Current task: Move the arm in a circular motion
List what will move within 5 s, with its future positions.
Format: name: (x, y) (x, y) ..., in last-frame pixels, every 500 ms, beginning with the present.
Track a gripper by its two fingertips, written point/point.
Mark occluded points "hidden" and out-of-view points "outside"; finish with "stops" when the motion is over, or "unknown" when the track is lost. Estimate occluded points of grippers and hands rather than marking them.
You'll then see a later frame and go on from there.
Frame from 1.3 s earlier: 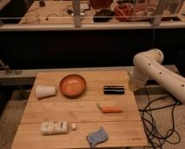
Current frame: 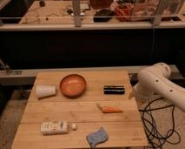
robot's right gripper: (140, 109)/(129, 98) (140, 115)/(122, 99) (133, 117)/(114, 102) (126, 117)/(106, 104) (118, 114)/(98, 102) (112, 110)/(92, 100) (108, 107)/(89, 99) (106, 104)/(86, 98) (103, 101)/(83, 96) (100, 98)/(80, 94) (98, 96)/(79, 92)

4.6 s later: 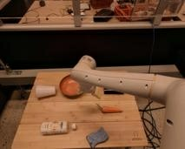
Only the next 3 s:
robot's right gripper: (100, 98)/(80, 94) (98, 95)/(79, 92) (97, 93)/(79, 89) (98, 92)/(80, 87) (100, 89)/(82, 85) (105, 87)/(88, 82) (109, 86)/(92, 80)

